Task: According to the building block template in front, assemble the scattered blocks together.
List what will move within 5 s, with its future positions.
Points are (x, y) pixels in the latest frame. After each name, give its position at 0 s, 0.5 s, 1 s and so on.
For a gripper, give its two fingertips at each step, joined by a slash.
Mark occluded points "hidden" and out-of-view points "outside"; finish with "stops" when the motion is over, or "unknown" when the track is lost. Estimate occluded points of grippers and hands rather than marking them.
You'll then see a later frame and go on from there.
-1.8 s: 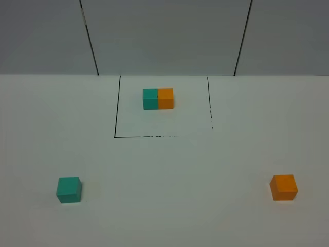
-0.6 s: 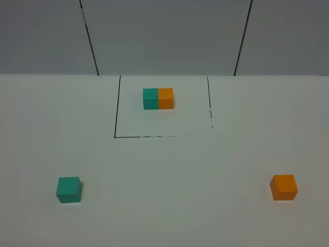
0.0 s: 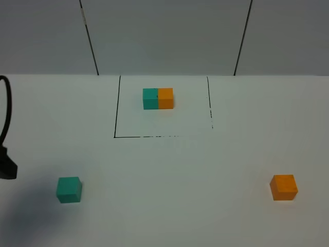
teal cube: (69, 190) (69, 190) (69, 190) (69, 190) (69, 190) (69, 190) (69, 190) (68, 190) (74, 162) (133, 132) (160, 145)
left gripper: outside (5, 174)/(53, 173) (25, 186)/(70, 185) (33, 192)/(78, 190) (41, 198)/(84, 195) (46, 200)/(86, 197) (50, 202)/(86, 198) (56, 202)/(81, 199) (63, 169)/(84, 173) (130, 137)/(137, 151) (159, 147)/(161, 164)

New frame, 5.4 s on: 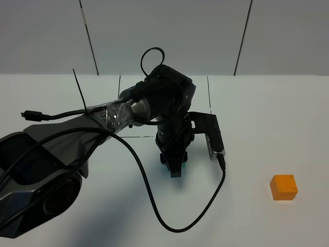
teal cube: (175, 158) (175, 162) (174, 166) stops
left gripper: (174, 158)/(176, 176) (174, 162)/(175, 180) (173, 167)/(174, 184) (173, 164)/(173, 189) (180, 148)/(176, 176) (158, 115)/(153, 134) (30, 97)/(31, 111) outside outside outside outside

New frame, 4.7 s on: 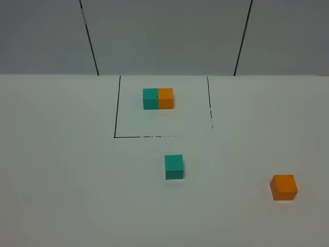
right gripper: outside outside outside outside outside outside outside (303, 164)/(328, 166) (269, 180)/(310, 177) (266, 187)/(307, 183) (265, 193)/(306, 190)

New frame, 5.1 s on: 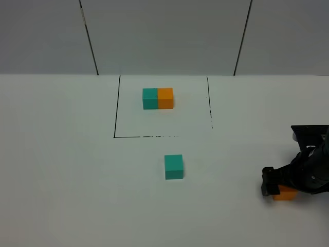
orange cube: (284, 187) (284, 187) (284, 187) (280, 175) (239, 144) (215, 156) (204, 164) (198, 165) (197, 165) (194, 166) (192, 167)
right gripper: (265, 195)/(305, 191) (266, 194)/(305, 190) (273, 196)/(297, 193) (273, 187)/(292, 179) (248, 166)/(242, 148) (223, 174)/(217, 157) (211, 181)/(206, 164) (203, 183)/(200, 165) (203, 183)/(199, 165) (201, 184)/(197, 166) (200, 184)/(196, 167)

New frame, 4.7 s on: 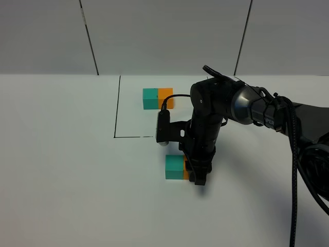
right gripper: (199, 184)/(196, 167) (200, 184)/(196, 167) (200, 185)/(196, 167) (204, 166)/(201, 147) (207, 147)/(205, 127) (273, 127)/(271, 109) outside outside outside outside outside

